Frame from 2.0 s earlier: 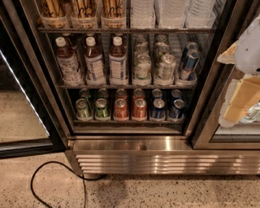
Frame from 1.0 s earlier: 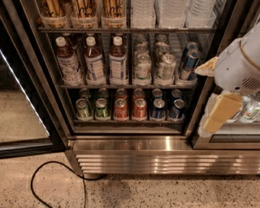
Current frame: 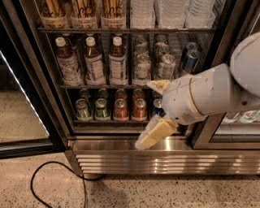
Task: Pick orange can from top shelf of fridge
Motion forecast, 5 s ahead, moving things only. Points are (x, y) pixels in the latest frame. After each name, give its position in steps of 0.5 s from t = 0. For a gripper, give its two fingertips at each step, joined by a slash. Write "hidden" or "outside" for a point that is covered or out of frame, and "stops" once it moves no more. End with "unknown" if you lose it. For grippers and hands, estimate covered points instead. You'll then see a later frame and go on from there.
robot gripper: (137, 147)/(147, 84) (112, 139)/(128, 79) (97, 134)/(117, 74) (90, 130)/(113, 71) (82, 126)/(114, 69) (74, 114)/(114, 63) (70, 94)/(114, 47) (60, 82)/(105, 35) (50, 72)/(96, 26) (41, 64)/(89, 21) (37, 53)/(86, 16)

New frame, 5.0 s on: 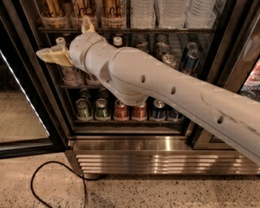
robot gripper: (37, 53)/(86, 16) (39, 45)/(91, 12) (43, 38)/(97, 10) (47, 36)/(102, 9) (43, 32)/(99, 5) (39, 25)/(95, 2) (39, 14)/(91, 0) (50, 9)/(90, 2) (55, 13)/(95, 7) (55, 11)/(98, 3) (52, 7)/(97, 0)

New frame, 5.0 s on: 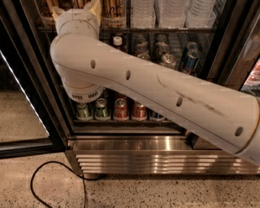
robot gripper: (52, 7)/(97, 0) (52, 8)/(96, 1) (53, 11)/(97, 3) (54, 9)/(97, 2) (55, 7)/(96, 1) (57, 6)/(96, 0) (61, 6)/(97, 0) (65, 4)/(96, 0) (67, 2)/(96, 0) (67, 1)/(96, 0) (67, 0)/(96, 0)

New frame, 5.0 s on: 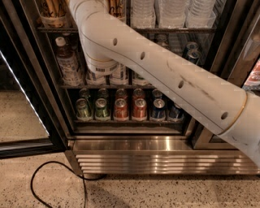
orange can: hidden hidden hidden hidden (78, 19) (93, 37) (98, 44) (102, 41) (115, 38) (125, 46) (130, 76)
robot gripper: (67, 0)/(96, 0) (58, 0)/(90, 0) (50, 0)/(83, 0) (55, 13)/(89, 9) (60, 27)/(94, 17) (76, 44)/(106, 34) (82, 50)/(110, 41) (85, 49)/(115, 38) (95, 49)/(126, 36) (103, 60)/(135, 43) (106, 91)/(142, 68)

